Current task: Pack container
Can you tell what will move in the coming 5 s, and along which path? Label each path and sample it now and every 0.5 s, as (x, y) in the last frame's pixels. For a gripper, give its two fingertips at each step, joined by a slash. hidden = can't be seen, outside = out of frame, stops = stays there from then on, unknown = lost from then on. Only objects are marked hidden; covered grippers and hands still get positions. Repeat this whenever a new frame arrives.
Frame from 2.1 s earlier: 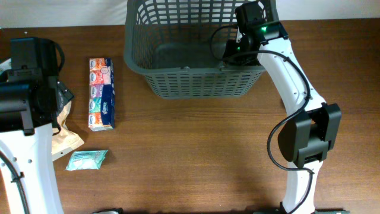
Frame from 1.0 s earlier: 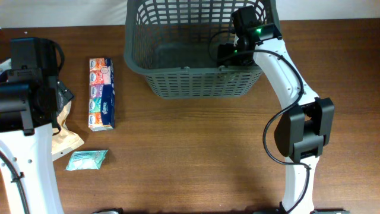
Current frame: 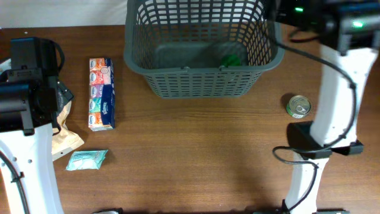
robot's right gripper: (268, 4)/(303, 13) (309, 13)/(342, 29) (334, 75)/(373, 91) (327, 70)/(367, 80) (302, 81)/(335, 85) (294, 86)/(324, 89) (293, 99)/(321, 103) (285, 102)/(312, 105) (283, 104)/(309, 106) (285, 105)/(312, 108) (287, 106)/(314, 109)

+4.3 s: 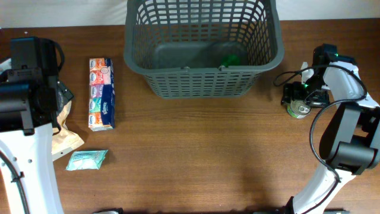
robot's right gripper: (283, 103)/(309, 106) (287, 106)/(314, 109) (288, 103)/(315, 106) (288, 101)/(315, 105) (292, 101)/(319, 106) (290, 100)/(316, 105) (287, 103)/(313, 108) (285, 109)/(310, 114) (287, 108)/(310, 113) (291, 107)/(307, 112) (291, 107)/(307, 112)

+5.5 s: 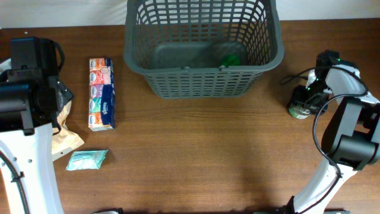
small green tin can: (300, 108) (321, 77) (337, 59) hidden hidden (235, 37) (233, 47) (230, 56) stops
robot's right gripper: (291, 107)/(307, 112) (313, 71)/(332, 77) (336, 40)/(358, 47) outside/(322, 3) outside (222, 30)/(240, 30) (221, 55)/(237, 55) (221, 57)/(237, 57) (216, 57)/(241, 57) (213, 47)/(240, 48) outside

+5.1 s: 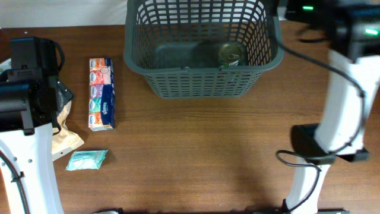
colourful Kleenex tissue multipack: (102, 94) (102, 94) (102, 94) (102, 94) (102, 94) (102, 94) (102, 94) (102, 94) (102, 94) (100, 95) (119, 72)
robot's left gripper: (11, 123)/(49, 96) (11, 123)/(49, 96) (15, 117)/(52, 90) (39, 111)/(73, 84) (60, 68)/(94, 49) (80, 82)/(111, 73) (84, 93)/(111, 88) (94, 96)/(120, 92) (98, 100)/(117, 97) (103, 100)/(107, 99) (54, 40)/(59, 38)
robot's right gripper: outside/(314, 2) outside (370, 58)/outside (359, 70)/outside stops

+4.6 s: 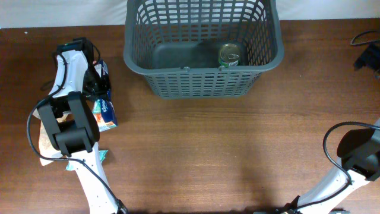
colourful Kleenex tissue multipack: (99, 95) (124, 67) (149, 38) (175, 10) (178, 29) (184, 40) (194, 48) (197, 53) stops
robot's left gripper: (101, 100)/(105, 99) (39, 22)/(44, 19) outside outside (179, 14)/(184, 14) (172, 28)/(189, 27) (168, 27)/(191, 26) outside (13, 74)/(59, 56) (30, 107)/(64, 91) (21, 124)/(52, 109)

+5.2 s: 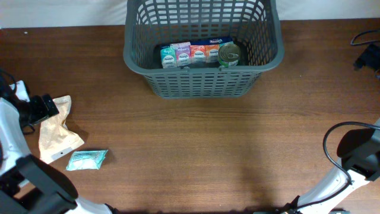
small green tin can: (229, 55) (229, 55) (229, 55) (229, 55) (229, 55) (229, 55) (229, 55) (229, 55) (227, 54) (225, 53) (222, 52)
beige paper pouch: (56, 130) (56, 130) (56, 130) (56, 130) (59, 129) (58, 118) (35, 31) (132, 4) (165, 18) (175, 39) (185, 60)
robot's left gripper: (25, 127)/(56, 112) (30, 125)/(60, 113) (42, 129)/(69, 120) (45, 131)/(71, 121) (49, 132)/(67, 125) (63, 118)/(63, 118) outside outside (182, 6)/(182, 6) (179, 32)/(184, 32) (171, 28)/(190, 30)

